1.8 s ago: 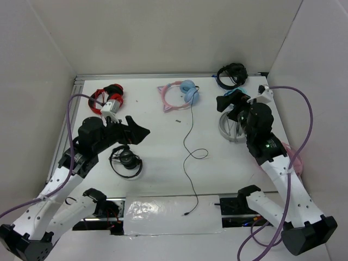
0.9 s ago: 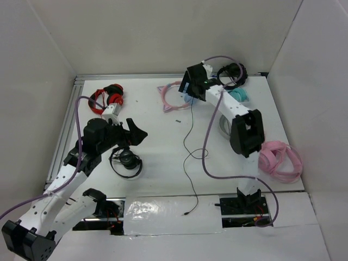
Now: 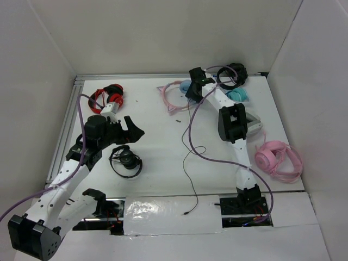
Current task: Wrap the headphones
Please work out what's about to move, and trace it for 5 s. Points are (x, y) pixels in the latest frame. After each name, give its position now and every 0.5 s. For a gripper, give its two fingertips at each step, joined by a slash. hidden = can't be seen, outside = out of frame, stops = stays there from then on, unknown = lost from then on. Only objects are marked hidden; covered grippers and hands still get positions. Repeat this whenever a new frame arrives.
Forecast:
pink and blue cat-ear headphones: (179, 97) (178, 102) (174, 115) (170, 127) (169, 127) (167, 127) (165, 117) (168, 119) (170, 119) (176, 122) (176, 125)
robot's left gripper: (129, 133)/(143, 131) (133, 136)/(147, 134) (141, 127)/(155, 126) (147, 121)/(160, 125) (155, 124)/(159, 125) (152, 125)/(156, 126) (151, 118)/(155, 118) (153, 122)/(157, 121) (155, 122)/(163, 122) (151, 119)/(165, 122) (154, 126)/(167, 130)
robot's right gripper: (189, 99)/(197, 103) (191, 103)/(200, 105) (183, 125)/(193, 126) (182, 123)/(192, 123) (181, 122)/(191, 122) (177, 117)/(194, 114) (176, 128)/(191, 124) (178, 121)/(187, 122) (183, 119)/(191, 121) (189, 122)/(197, 123) (189, 125)/(196, 125)

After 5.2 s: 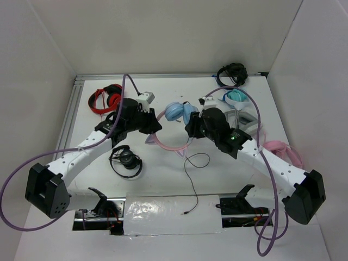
pink and blue cat-ear headphones: (175, 126) (173, 123) (172, 121) (170, 119) (171, 117) (185, 109) (196, 100) (189, 91) (190, 70) (183, 64) (190, 67)
robot's left gripper: (159, 126)/(162, 127) (157, 124)/(161, 124) (155, 122)/(158, 121) (150, 123)/(153, 123) (152, 120)/(155, 120) (150, 118)/(167, 121) (149, 119)/(164, 125) (173, 127)/(180, 138) (186, 126)/(189, 131) (189, 132)/(194, 140) (174, 109)/(185, 116)
robot's right gripper: (186, 127)/(194, 126) (183, 120)/(199, 121) (185, 121)/(199, 123) (182, 124)/(197, 127) (189, 126)/(190, 126) (202, 113)/(204, 114) (212, 103)/(214, 103) (202, 91)/(203, 91) (197, 80)/(197, 80) (188, 78)/(189, 79) (196, 82)/(196, 83)

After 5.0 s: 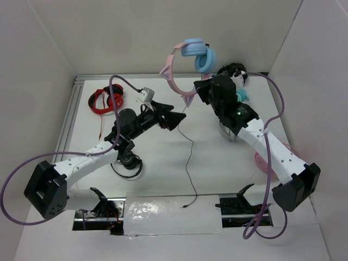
pink and blue cat-ear headphones: (190, 67) (187, 74) (185, 80) (168, 103) (163, 109) (162, 114) (162, 112) (163, 110) (171, 111) (173, 117) (171, 119)
robot's left gripper: (174, 107)/(185, 114) (174, 89)/(186, 94) (178, 88)/(183, 90) (172, 99)/(177, 100) (163, 107)/(164, 110) (161, 113)/(161, 116) (162, 112)/(161, 115) (164, 110)/(163, 118) (161, 103)/(171, 109) (164, 107)/(168, 109) (163, 109)/(167, 111)
robot's right gripper: (196, 82)/(196, 83) (193, 89)/(194, 90) (181, 93)/(190, 101) (191, 109)/(210, 108) (181, 126)/(196, 114) (173, 119)/(186, 107) (172, 113)/(181, 106) (176, 110)/(185, 106) (187, 113)/(197, 110) (191, 121)/(200, 117) (188, 122)/(198, 117)

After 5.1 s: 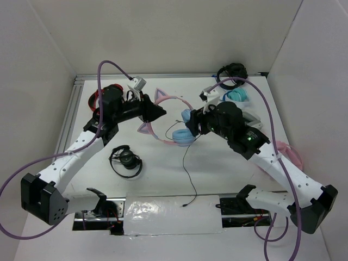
pink and blue cat-ear headphones: (170, 120) (171, 122) (173, 121) (175, 118) (187, 104) (193, 77) (189, 63) (184, 64) (183, 68) (189, 87) (192, 119)
robot's left gripper: (163, 109)/(167, 112) (163, 110)/(167, 113) (163, 109)/(167, 111) (164, 109)/(168, 111) (152, 108)/(165, 117) (153, 128)/(163, 140) (180, 138)/(183, 151) (198, 121)/(203, 134) (192, 125)/(192, 125) (169, 118)/(169, 118) (151, 108)/(151, 108)
robot's right gripper: (186, 123)/(198, 116) (178, 118)/(192, 111) (178, 119)/(195, 113) (184, 117)/(196, 114) (200, 104)/(212, 103) (208, 74)/(221, 72) (201, 60)/(214, 56) (192, 61)/(204, 56) (191, 66)/(203, 61) (203, 85)/(215, 80) (200, 115)/(207, 105)

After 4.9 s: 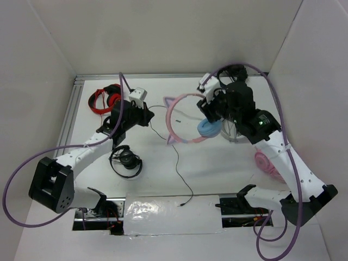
pink and blue cat-ear headphones: (194, 119) (182, 125) (177, 96) (185, 91) (192, 80) (192, 74) (188, 76) (189, 84) (188, 115) (180, 126) (178, 111)
robot's left gripper: (153, 113)/(153, 113) (152, 91)/(152, 91) (157, 96)/(157, 96) (159, 107)/(162, 109) (158, 120)/(169, 129) (164, 142)/(170, 150) (177, 144)/(180, 151) (167, 119)/(167, 119) (151, 85)/(151, 85) (161, 81)/(161, 81) (165, 88)/(165, 88)
robot's right gripper: (201, 109)/(209, 100) (190, 117)/(196, 108) (192, 94)/(202, 90) (200, 89)/(211, 88) (204, 84)/(215, 84) (205, 78)/(216, 77) (200, 81)/(211, 80) (201, 87)/(211, 84) (197, 116)/(204, 108) (190, 120)/(195, 112) (189, 106)/(196, 100)

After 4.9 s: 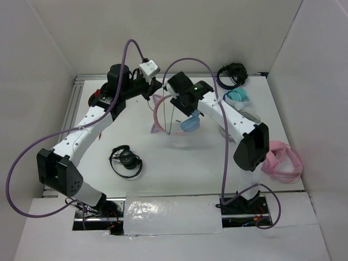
pink and blue cat-ear headphones: (176, 114) (184, 99) (187, 91) (186, 86) (184, 83) (179, 87) (178, 93) (178, 94) (177, 90) (171, 88) (168, 86)
robot's left gripper: (163, 86)/(163, 86) (169, 102)/(169, 102) (173, 112)/(175, 114) (163, 124)/(174, 134) (166, 139)/(174, 151) (174, 130)/(182, 140) (175, 127)/(175, 127) (165, 123)/(171, 135) (171, 131)/(173, 147) (184, 125)/(185, 141) (190, 128)/(191, 141)
robot's right gripper: (190, 111)/(196, 104) (196, 100)/(206, 97) (196, 100)/(206, 100) (197, 90)/(207, 90) (195, 89)/(205, 89) (190, 94)/(199, 94) (187, 98)/(196, 96) (190, 98)/(199, 96) (189, 95)/(198, 95) (182, 95)/(191, 95) (178, 92)/(188, 93)

